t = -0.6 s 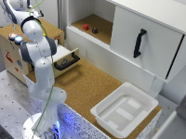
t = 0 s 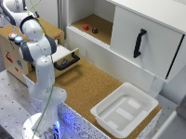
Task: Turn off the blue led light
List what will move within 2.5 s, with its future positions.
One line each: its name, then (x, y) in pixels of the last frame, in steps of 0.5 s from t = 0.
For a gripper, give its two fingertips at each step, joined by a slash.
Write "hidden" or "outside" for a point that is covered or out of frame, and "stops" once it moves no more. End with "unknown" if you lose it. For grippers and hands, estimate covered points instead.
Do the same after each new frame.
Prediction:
gripper: (20, 27)/(15, 28) (18, 31)/(18, 31) (21, 31)/(21, 31) (20, 32)/(20, 32) (19, 33)/(19, 33) (19, 33)/(19, 33)

